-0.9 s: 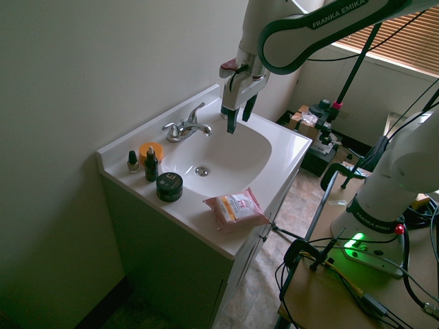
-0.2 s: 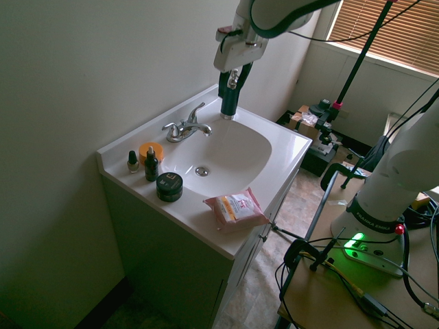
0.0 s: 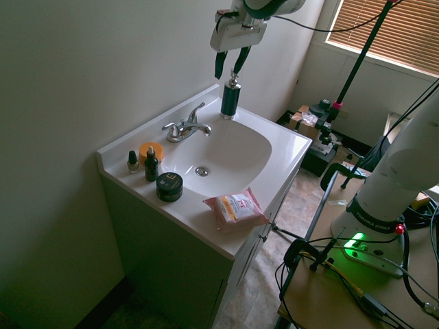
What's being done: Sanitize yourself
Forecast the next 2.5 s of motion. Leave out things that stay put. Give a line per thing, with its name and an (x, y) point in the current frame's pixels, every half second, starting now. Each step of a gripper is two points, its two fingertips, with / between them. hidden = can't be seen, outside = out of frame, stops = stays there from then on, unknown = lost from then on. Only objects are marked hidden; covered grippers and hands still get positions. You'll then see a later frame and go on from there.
robot gripper: (217, 79)/(235, 73) (219, 66)/(232, 63) (229, 62)/(237, 62) (233, 65)/(236, 65) (234, 70)/(235, 70) (234, 73)/(235, 73)

